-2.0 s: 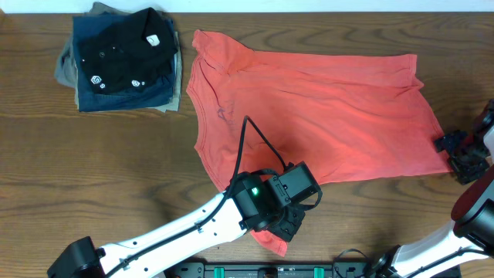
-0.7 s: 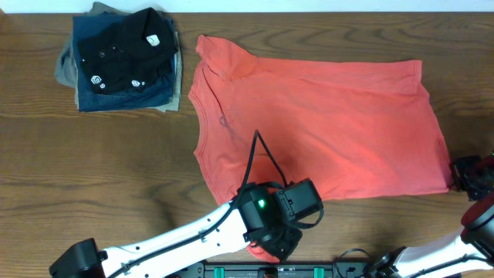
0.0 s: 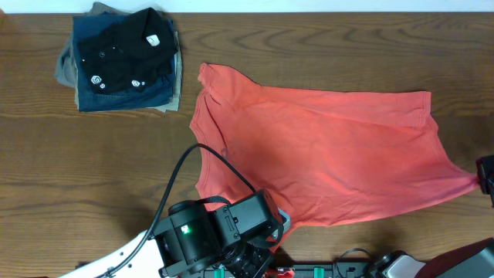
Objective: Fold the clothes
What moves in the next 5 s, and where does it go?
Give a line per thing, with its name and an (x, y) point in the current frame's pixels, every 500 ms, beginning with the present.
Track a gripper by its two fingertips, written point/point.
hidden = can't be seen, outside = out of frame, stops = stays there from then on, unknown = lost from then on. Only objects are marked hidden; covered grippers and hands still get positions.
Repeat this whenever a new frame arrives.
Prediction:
red t-shirt: (314, 159) (311, 164) (311, 164) (311, 164) (311, 164) (311, 164) (311, 164) (311, 164) (311, 162) (309, 155) (306, 145)
robot's left gripper: (263, 266)/(264, 267) (244, 225)/(259, 236) (246, 234)/(275, 252) (256, 238)/(287, 243) (254, 241)/(280, 239) (250, 245)/(273, 243) (250, 250)/(253, 250) (249, 250)/(250, 250) (240, 230)/(240, 230) (229, 202)/(230, 202) (225, 165)/(226, 165)
robot's right gripper: (482, 181)/(482, 181) (475, 176)/(475, 176) (475, 176)/(475, 176) (475, 175)/(475, 175) (475, 175)/(475, 175) (475, 175)/(475, 175) (475, 175)/(475, 175) (475, 175)/(475, 175) (475, 176)/(475, 176) (474, 164)/(474, 164) (466, 149)/(466, 149)

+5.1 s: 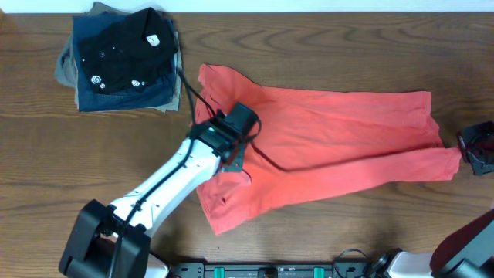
robot's left gripper: (220, 158)/(221, 158) (215, 125)/(216, 125) (204, 117)/(221, 116) (193, 108)/(223, 107) (190, 82)/(219, 76) (202, 93)/(229, 87) (211, 89)/(222, 87) (215, 90)/(215, 90) (209, 88)/(214, 87) (202, 89)/(226, 83) (205, 86)/(226, 81)
robot's right gripper: (464, 149)/(464, 149) (455, 152)/(455, 152) (446, 138)/(449, 143) (443, 110)/(461, 140) (400, 97)/(426, 121) (382, 98)/(410, 120) (384, 103)/(412, 124) (393, 103)/(422, 124) (412, 100)/(440, 123) (408, 101)/(434, 125) (406, 101)/(433, 124)

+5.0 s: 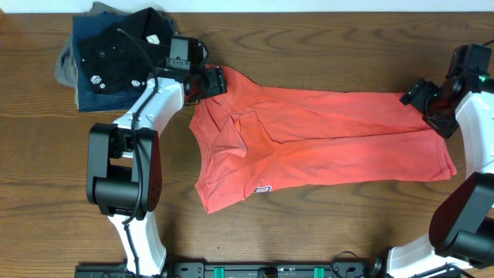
red t-shirt: (307, 137) (307, 137) (307, 137) (307, 137) (307, 137) (307, 137) (307, 137) (307, 137) (308, 141) (310, 146) (315, 150)
robot's left gripper: (205, 86)/(226, 81) (209, 87)/(226, 82) (216, 87)/(217, 87) (215, 88)/(216, 88) (215, 90)/(215, 90) (215, 90)/(215, 90) (215, 90)/(215, 90) (211, 74)/(212, 74) (205, 87)/(205, 87) (206, 125)/(206, 124) (222, 150)/(223, 150)
robot's right gripper: (406, 101)/(433, 124) (405, 102)/(432, 125) (407, 104)/(434, 127) (420, 99)/(446, 122) (412, 111)/(434, 130) (413, 114)/(425, 123) (419, 117)/(419, 117) (419, 118)/(419, 118) (435, 108)/(435, 108) (438, 114)/(438, 114) (449, 129)/(449, 129)

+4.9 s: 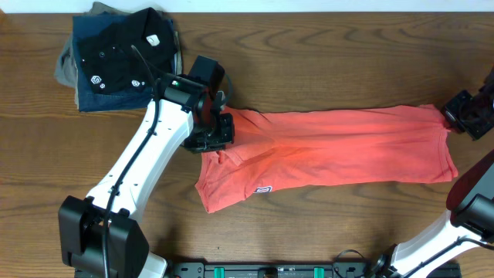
red t-shirt: (315, 150) (316, 152) (316, 152) (316, 152) (316, 152) (313, 153) (288, 154) (272, 154) stops
robot's left gripper: (223, 146)/(224, 146) (216, 168)/(217, 168) (213, 181)/(216, 181) (209, 187)/(216, 186) (222, 151)/(232, 150) (225, 159)/(227, 159) (186, 162)/(187, 162) (172, 163)/(173, 163) stops
robot's right gripper: (448, 127)/(448, 127) (456, 128)/(456, 128) (456, 134)/(458, 136) (448, 126)/(463, 145) (424, 124)/(428, 127) (402, 143)/(406, 146) (404, 150)/(407, 152) (398, 140)/(398, 140) (368, 128)/(368, 128) (386, 143)/(386, 143) (380, 135)/(380, 135)

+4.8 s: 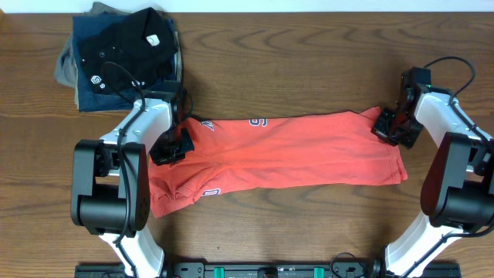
red t-shirt: (272, 154) (272, 154) (273, 154) (272, 154) (272, 155) (271, 155) (271, 156) (275, 157) (268, 156) (261, 156) (258, 156)
robot's left gripper: (173, 162)/(173, 161) (173, 160)/(174, 159) (173, 159)/(174, 159) (173, 158)/(173, 158) (144, 156)/(181, 143) (144, 163)/(181, 150) stops
robot's right gripper: (382, 140)/(382, 140) (374, 125)/(374, 125) (374, 133)/(374, 133) (402, 141)/(402, 141) (410, 119)/(443, 142) (380, 139)/(406, 159) (376, 156)/(380, 160) (405, 152)/(405, 152) (382, 137)/(382, 137) (324, 137)/(324, 137) (302, 150)/(304, 150)

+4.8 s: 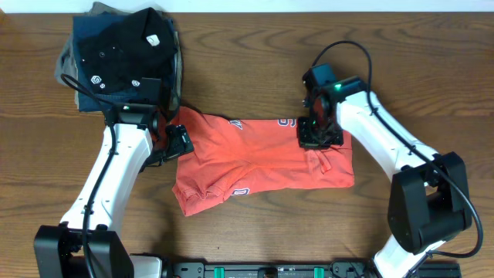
red t-shirt: (258, 156) (257, 156) (257, 157) (257, 157) (257, 157) (257, 157) (257, 156) (257, 156) (245, 161) stops
robot's right gripper: (307, 147)/(308, 147) (285, 149)/(309, 150) (311, 138)/(342, 143) (309, 137)/(337, 141) (309, 141)/(320, 143) (296, 125)/(303, 127) (285, 127)/(313, 135) (297, 134)/(306, 136) (274, 160)/(274, 160) (291, 127)/(307, 131) (285, 129)/(293, 131)

